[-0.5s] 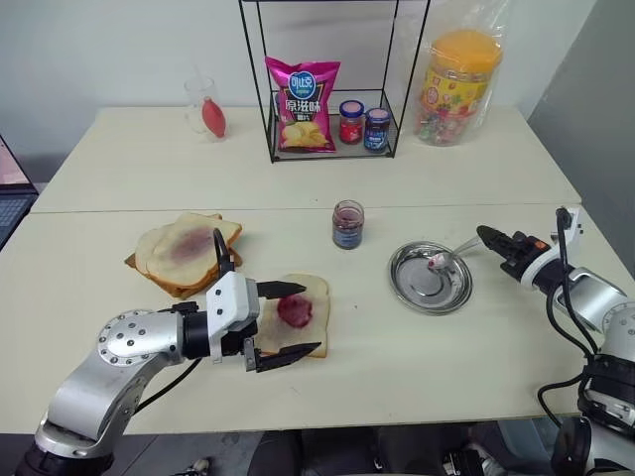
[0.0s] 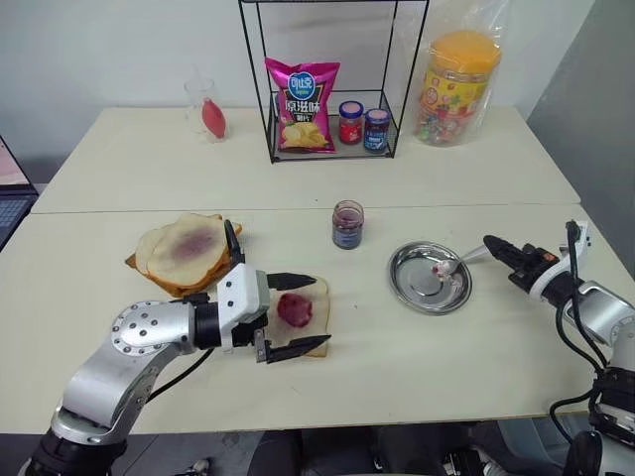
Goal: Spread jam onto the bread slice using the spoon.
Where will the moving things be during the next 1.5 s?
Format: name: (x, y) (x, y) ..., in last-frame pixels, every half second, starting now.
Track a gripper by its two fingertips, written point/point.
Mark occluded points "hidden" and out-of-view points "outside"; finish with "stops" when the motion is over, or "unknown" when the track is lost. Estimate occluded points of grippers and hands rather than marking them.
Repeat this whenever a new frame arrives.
metal spoon: (457, 261) (440, 272) stops
left gripper: (316, 281)/(331, 335) (318, 275)/(334, 329) (313, 261)/(329, 314) (208, 279)/(239, 321)
right gripper: (486, 237)/(484, 241) (487, 240)/(484, 244) (503, 221)/(500, 226) (493, 246)/(476, 276)

